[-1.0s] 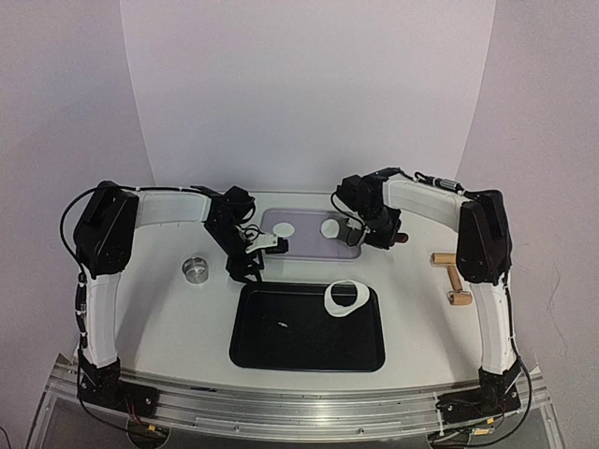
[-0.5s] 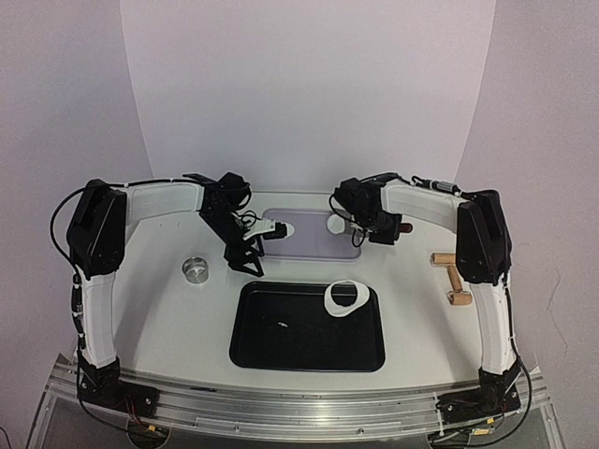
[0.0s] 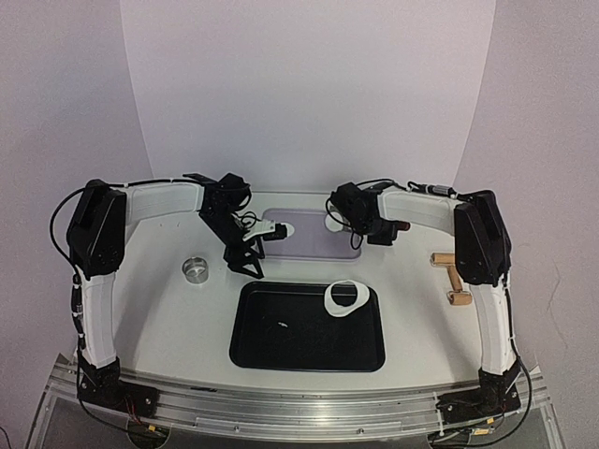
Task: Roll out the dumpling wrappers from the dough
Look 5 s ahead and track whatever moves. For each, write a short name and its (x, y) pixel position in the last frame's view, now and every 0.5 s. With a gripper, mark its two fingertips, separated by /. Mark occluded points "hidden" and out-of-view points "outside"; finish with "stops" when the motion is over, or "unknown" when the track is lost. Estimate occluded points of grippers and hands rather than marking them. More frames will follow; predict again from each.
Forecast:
metal scraper with wooden handle: (358, 220) (360, 229) (350, 226) (352, 219) (355, 212) (356, 205) (352, 202) (348, 203) (347, 224) (345, 223) (344, 236)
round white dough wrapper: (334, 222) (331, 232) (325, 230) (326, 225) (329, 219) (328, 212) (324, 207) (319, 209) (318, 230) stops
robot's left gripper: (262, 257)/(261, 277) (262, 256)/(261, 275) (261, 258)/(260, 276) (260, 257)/(258, 276) (259, 256)/(257, 275) (258, 257)/(257, 275) (258, 257)/(256, 275) (256, 255)/(255, 273) (255, 255)/(253, 273) (254, 239)/(257, 256) (250, 228)/(256, 243)
robot's right gripper: (394, 230)/(395, 222) (397, 236)/(397, 228) (392, 230)/(391, 222) (395, 228)/(393, 220) (398, 218)/(396, 211) (401, 205)/(398, 197) (397, 211)/(394, 204) (401, 228)/(399, 221) (399, 225)/(396, 218) (386, 185)/(385, 183) (390, 226)/(389, 222)

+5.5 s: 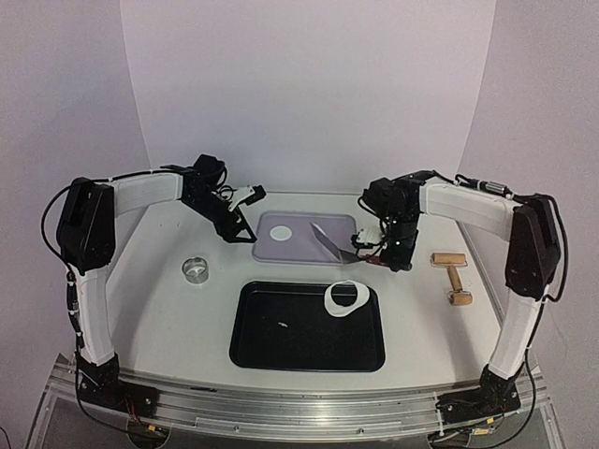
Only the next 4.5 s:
metal scraper with wooden handle: (343, 249) (345, 245) (339, 221) (359, 195) (399, 207) (415, 238) (404, 241) stops
round white dough wrapper: (319, 230) (334, 236) (339, 239) stops
robot's left gripper: (246, 227)/(254, 240) (245, 227)/(254, 241) (245, 231)/(253, 244) (245, 231)/(253, 244) (244, 230)/(253, 244) (244, 231)/(253, 244) (244, 232)/(252, 246) (243, 232)/(253, 246) (222, 207)/(234, 218) (143, 234)/(169, 234)
robot's right gripper: (394, 269)/(395, 265) (369, 263)/(371, 263) (345, 252)/(346, 255) (340, 223)/(341, 226) (432, 231)/(436, 230) (437, 260)/(439, 257) (425, 269)/(430, 261) (402, 269)/(420, 245) (392, 214)/(427, 203) (455, 270)/(488, 277)

